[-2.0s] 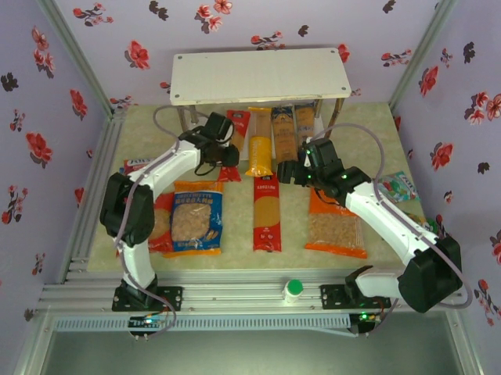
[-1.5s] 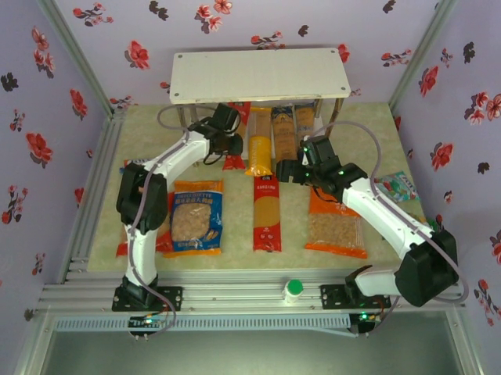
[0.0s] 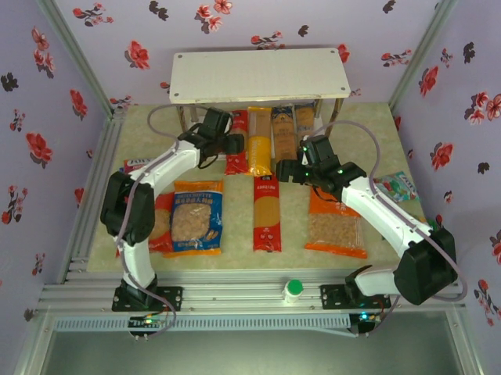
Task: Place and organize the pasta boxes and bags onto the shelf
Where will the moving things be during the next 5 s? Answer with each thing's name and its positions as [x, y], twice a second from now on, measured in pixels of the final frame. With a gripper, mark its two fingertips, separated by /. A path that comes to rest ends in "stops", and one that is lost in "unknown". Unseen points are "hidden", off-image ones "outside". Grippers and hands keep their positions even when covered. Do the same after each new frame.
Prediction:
red spaghetti pack: [267, 213] [267, 213] [267, 213] [267, 213] [264, 213] [255, 213] [253, 213] [253, 213] [253, 213] [253, 210] [254, 207]
robot's left gripper: [223, 142]/[239, 143] [236, 163]/[256, 168] [239, 208]/[259, 212] [223, 208]/[243, 211] [217, 212]/[237, 215] [216, 212]/[236, 215] [228, 213]/[249, 218] [239, 220]/[264, 228] [238, 222]/[263, 229] [239, 223]/[259, 229] [248, 222]/[253, 224]
robot's right gripper: [282, 170]/[308, 172] [284, 170]/[311, 172] [289, 187]/[307, 189] [274, 215]/[287, 216] [261, 210]/[277, 211] [248, 209]/[264, 211] [278, 185]/[302, 189] [292, 185]/[317, 189] stops

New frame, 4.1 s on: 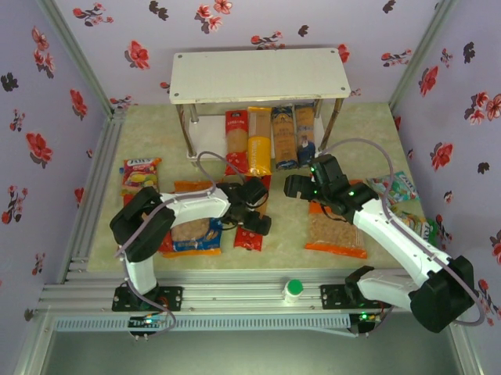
red spaghetti pack: [253, 213] [253, 210] [255, 207] [258, 209] [258, 213] [251, 207] [241, 193] [231, 180] [224, 163] [219, 145] [217, 137]
robot's left gripper: [238, 222]/[263, 229] [239, 223]/[257, 229] [248, 222]/[253, 224] [248, 224]/[254, 226] [247, 229]/[253, 231] [246, 232]/[251, 234] [243, 235]/[248, 238] [236, 219]/[241, 221] [213, 173]/[219, 173] [209, 155]/[215, 156] [210, 151]/[216, 151]
robot's right gripper: [291, 184]/[318, 188] [291, 184]/[317, 188] [291, 184]/[317, 188] [291, 183]/[317, 187] [290, 181]/[317, 185] [290, 179]/[317, 183] [290, 178]/[317, 183] [290, 178]/[317, 183] [288, 169]/[315, 174] stops

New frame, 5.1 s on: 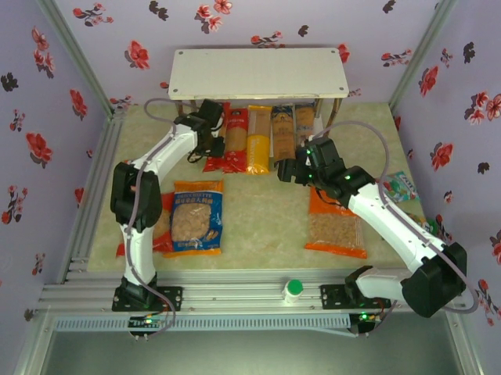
blue orecchiette bag: [195, 219] [195, 219] [195, 219] [195, 219] [195, 219] [195, 219] [195, 219] [195, 219] [198, 219] [215, 217] [250, 214]
robot's left gripper: [211, 151]/[216, 152] [209, 150]/[214, 151] [207, 147]/[214, 148] [200, 141]/[221, 144] [198, 135]/[220, 138] [193, 157]/[215, 161] [167, 166]/[192, 167] [159, 169]/[185, 169] [157, 170]/[183, 170] [161, 175]/[186, 175] [164, 183]/[189, 183]
robot's right gripper: [285, 168]/[312, 172] [284, 169]/[311, 172] [283, 171]/[310, 173] [283, 171]/[310, 173] [283, 169]/[311, 172] [288, 173]/[314, 175] [232, 225]/[252, 220] [209, 234]/[230, 230] [206, 231]/[215, 230] [232, 227]/[232, 227] [266, 226]/[267, 226]

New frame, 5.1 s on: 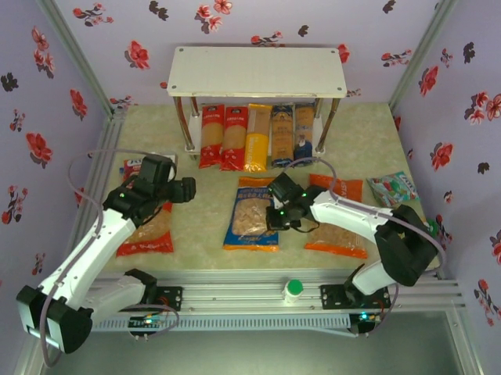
blue orecchiette bag: [255, 214] [269, 213] stops
red short-pasta bag: [147, 224] [147, 224] [147, 224] [147, 224] [154, 224] [176, 222] [197, 221] [211, 219] [211, 219] [209, 218] [207, 217]
robot's left gripper: [165, 184]/[189, 184] [164, 208]/[189, 207] [157, 226]/[179, 224] [161, 232]/[171, 231] [172, 230]/[172, 230] [208, 217]/[208, 217] [231, 221]/[231, 221] [228, 212]/[241, 217] [205, 220]/[210, 221] [193, 229]/[199, 228] [189, 222]/[198, 220]
robot's right gripper: [271, 225]/[271, 225] [273, 221]/[294, 221] [271, 194]/[294, 193] [273, 192]/[296, 190] [277, 190]/[300, 188] [278, 190]/[302, 188] [280, 189]/[304, 188] [285, 191]/[310, 191] [306, 196]/[334, 199] [322, 201]/[349, 211] [329, 205]/[356, 216]

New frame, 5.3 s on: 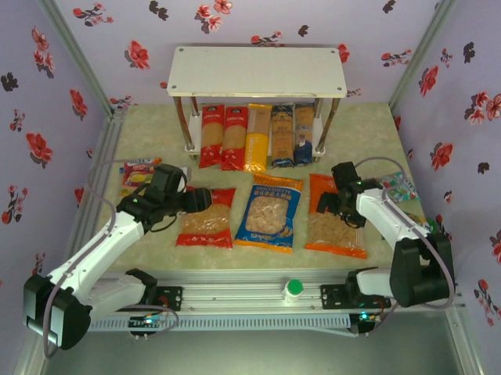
orange pasta bag: [336, 216] [336, 216] [336, 215] [335, 214] [335, 213] [341, 212] [346, 211] [359, 159] [371, 108] [351, 63] [333, 48]
robot's left gripper: [189, 200]/[208, 198] [200, 180]/[218, 179] [203, 176]/[220, 175] [206, 176]/[222, 175] [208, 173]/[223, 172] [210, 169]/[224, 169] [208, 169]/[223, 168] [207, 160]/[222, 160] [207, 159]/[222, 158] stops
robot's right gripper: [325, 210]/[353, 219] [323, 211]/[350, 219] [326, 213]/[341, 217] [332, 212]/[333, 213] [332, 216]/[334, 217] [337, 215]/[339, 216] [345, 212]/[347, 212] [366, 173]/[369, 173] [372, 115]/[374, 116] [353, 66]/[356, 67] [333, 53]/[336, 53]

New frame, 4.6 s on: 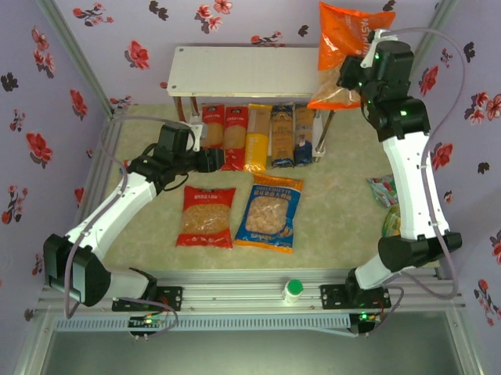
orange pasta bag: [348, 55] [330, 47] [330, 46] [324, 47] [315, 52] [315, 57] stops
robot's left gripper: [207, 156]/[222, 156] [206, 155]/[221, 155] [205, 155]/[220, 155] [203, 155]/[219, 155] [203, 155]/[219, 154] [202, 155]/[219, 154] [201, 157]/[219, 157] [198, 161]/[216, 161] [188, 171]/[206, 171] [183, 202]/[205, 201] [191, 212]/[217, 212]
robot's right gripper: [349, 61]/[352, 61] [330, 52]/[332, 52] [329, 50]/[331, 50] [321, 50]/[323, 51] [306, 52]/[321, 57] [314, 62]/[331, 68] [312, 73]/[328, 79] [316, 76]/[333, 82] [343, 85]/[365, 88] [328, 173]/[348, 177] [320, 183]/[338, 188]

